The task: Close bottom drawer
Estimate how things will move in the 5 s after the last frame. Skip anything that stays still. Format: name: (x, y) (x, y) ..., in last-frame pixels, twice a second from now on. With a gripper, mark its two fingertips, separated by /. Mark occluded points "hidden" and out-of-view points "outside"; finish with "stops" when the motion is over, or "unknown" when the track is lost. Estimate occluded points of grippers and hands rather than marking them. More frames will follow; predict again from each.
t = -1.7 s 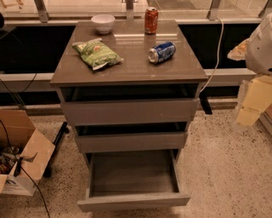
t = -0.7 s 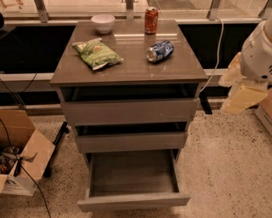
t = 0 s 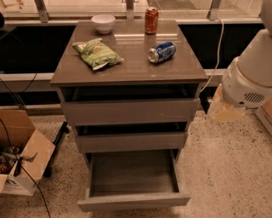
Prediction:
robot gripper with yellow fingers: (212, 102)/(211, 119) (207, 111)/(208, 127) (201, 122)/(201, 135) (194, 135)/(194, 148) (190, 147)/(189, 159) (189, 150)/(188, 162) (189, 156)/(188, 168) (189, 164)/(188, 174) (191, 168)/(189, 178) (192, 173)/(191, 182) (194, 179)/(193, 187)

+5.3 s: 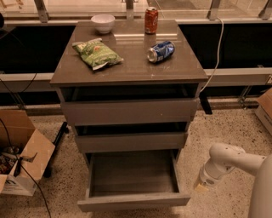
gray bottom drawer: (133, 181) (133, 181) (133, 181) (133, 181) (133, 180) (133, 179) (133, 178) (134, 176) (133, 172) (133, 168) (133, 165)
robot gripper with yellow fingers: (196, 184)/(195, 190) (194, 187)/(193, 193) (189, 193)/(189, 198) (184, 199)/(183, 204) (178, 202)/(178, 207) (172, 203)/(172, 207) (167, 204)/(166, 208) (161, 199)/(162, 204) (157, 195)/(157, 199) (153, 189)/(154, 193) (153, 179)/(154, 184)

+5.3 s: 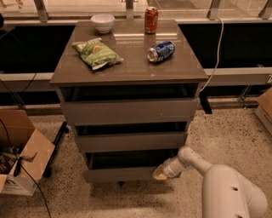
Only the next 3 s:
robot gripper with yellow fingers: (153, 173)/(154, 178) (154, 174)/(155, 178) (154, 172)/(155, 175) (154, 170)/(154, 174) (153, 170)/(154, 173) (153, 169)/(153, 174) (153, 167)/(151, 183)

